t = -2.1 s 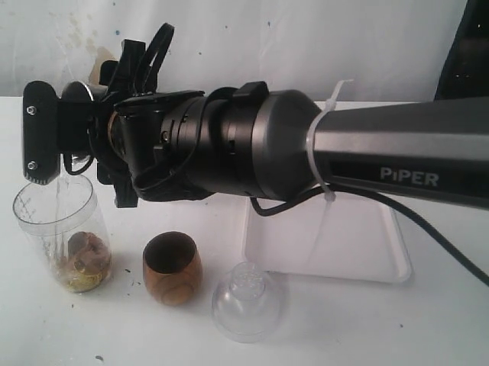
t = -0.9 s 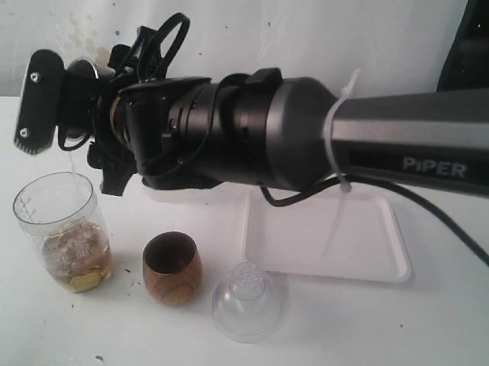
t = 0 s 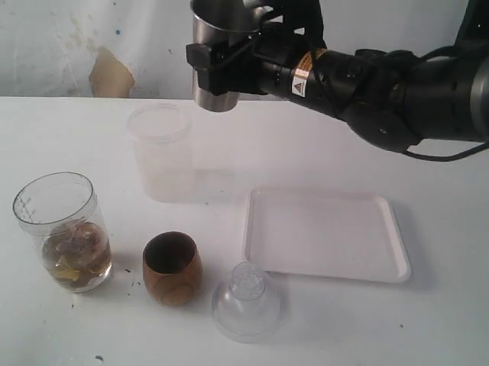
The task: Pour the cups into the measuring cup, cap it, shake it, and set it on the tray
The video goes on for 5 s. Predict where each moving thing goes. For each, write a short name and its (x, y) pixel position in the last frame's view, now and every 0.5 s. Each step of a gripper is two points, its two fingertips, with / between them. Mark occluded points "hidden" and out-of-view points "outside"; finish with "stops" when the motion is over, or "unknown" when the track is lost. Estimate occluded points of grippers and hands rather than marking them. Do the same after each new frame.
steel cup: (219, 52) (242, 114) (256, 135) (258, 141) stops
robot's right gripper: (187, 53)/(234, 42) (216, 121)/(255, 105) (231, 140)/(269, 130) (233, 143)/(271, 135) (231, 143)/(276, 134) (246, 162)/(295, 154) (271, 194)/(302, 184) (321, 192)/(322, 192) (371, 242)/(372, 242) (405, 233)/(406, 233) (437, 242)/(438, 241)

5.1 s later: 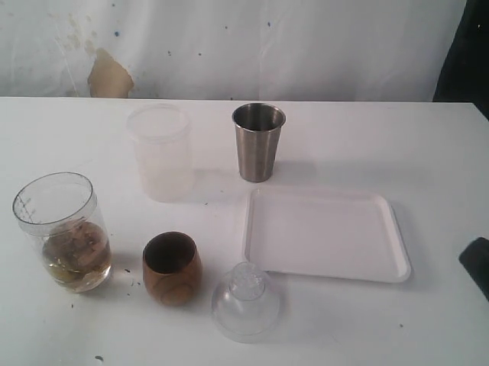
clear domed lid: (246, 303) (246, 303) (246, 303) (246, 303) (246, 303) (246, 303) (247, 305) (235, 270) (192, 165) (123, 169) (53, 174)
robot's left gripper: outside outside outside (127, 248)/(127, 248) (225, 259)/(256, 310) (240, 253)/(271, 300) (243, 269)/(264, 301) (233, 238)/(251, 269) (143, 76)/(172, 101) (31, 85)/(67, 103) (20, 128)/(57, 146)
robot's right gripper: (464, 246)/(465, 246) (472, 272)/(472, 272) stops

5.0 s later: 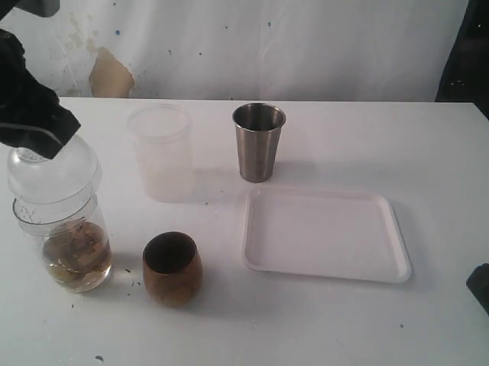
clear measuring cup: (65, 232) (65, 232) (65, 232) (65, 232) (67, 231) (69, 230) (69, 229) (70, 232) (71, 236) stops
clear domed lid: (53, 174) (43, 186) (48, 191) (49, 190) (55, 186) (57, 185) (58, 185) (59, 189) (60, 193) (62, 192) (63, 190)
robot's left gripper: (20, 128)/(57, 146) (2, 146)/(38, 161) (16, 157)/(52, 171) (21, 153)/(56, 167) (30, 155)/(65, 169) (32, 155)/(67, 168) (34, 156)/(68, 169) (31, 163)/(65, 172) (37, 176)/(70, 185) (29, 172)/(85, 185) (13, 101)/(75, 112)

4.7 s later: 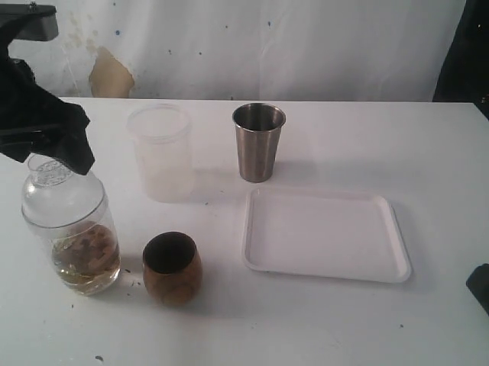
clear measuring cup: (74, 238) (74, 238) (74, 238) (75, 237) (76, 235) (70, 233) (39, 228) (8, 223) (41, 172) (33, 178) (20, 169)
clear domed lid: (63, 191) (63, 190) (63, 190) (64, 189) (65, 187) (66, 186) hidden hidden (20, 109) (13, 105) (0, 107)
robot's left gripper: (32, 152)/(89, 164) (3, 102)/(66, 108) outside/(53, 207) (12, 221)/(80, 244) (23, 230)/(96, 246) (61, 219)/(129, 232) (61, 209)/(122, 214) outside/(35, 187) (15, 135)/(88, 151) outside/(62, 142) outside/(52, 126)

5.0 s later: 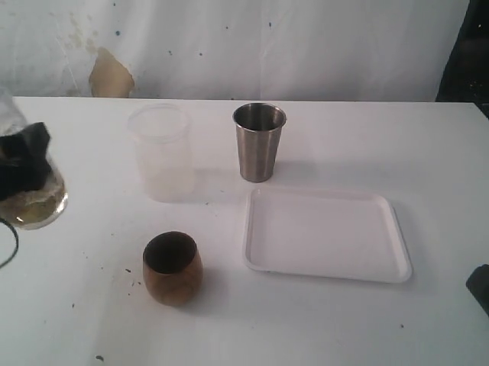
clear measuring cup: (20, 169) (30, 124) (15, 127) (20, 127) (25, 126) (30, 126) (35, 107) (40, 95) (42, 75) (42, 62) (43, 48)
clear domed lid: (0, 107) (10, 37) (7, 40) (33, 56) (59, 72) (86, 88) (98, 85) (109, 88) (112, 83) (110, 78) (108, 74)
robot's left gripper: outside/(52, 126) outside/(59, 89) outside/(50, 105) outside/(59, 89) (0, 90)/(50, 109) (27, 87)/(64, 137) (47, 66)/(73, 123) (61, 69)/(69, 127) (62, 54)/(58, 112) (64, 35)/(52, 93) (66, 22)/(49, 79)

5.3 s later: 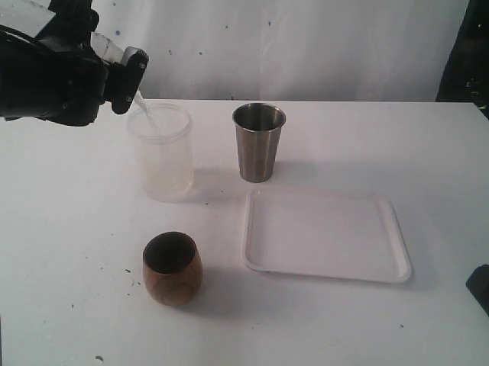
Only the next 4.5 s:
clear measuring cup: (44, 41) (45, 37) (49, 34) (60, 33) (61, 31) (63, 18) (60, 24) (46, 88) (38, 92) (65, 61)
clear domed lid: (107, 71) (106, 71) (109, 72) (122, 75) (123, 75) (124, 56) (126, 47) (111, 65) (37, 22) (22, 9)
robot's left gripper: (68, 17)/(48, 73) (70, 16)/(46, 70) (79, 17)/(50, 69) (98, 19)/(66, 68) (100, 21)/(64, 67) outside/(65, 47) outside/(69, 47) (61, 53)/(85, 110) outside/(45, 58) (9, 0)/outside

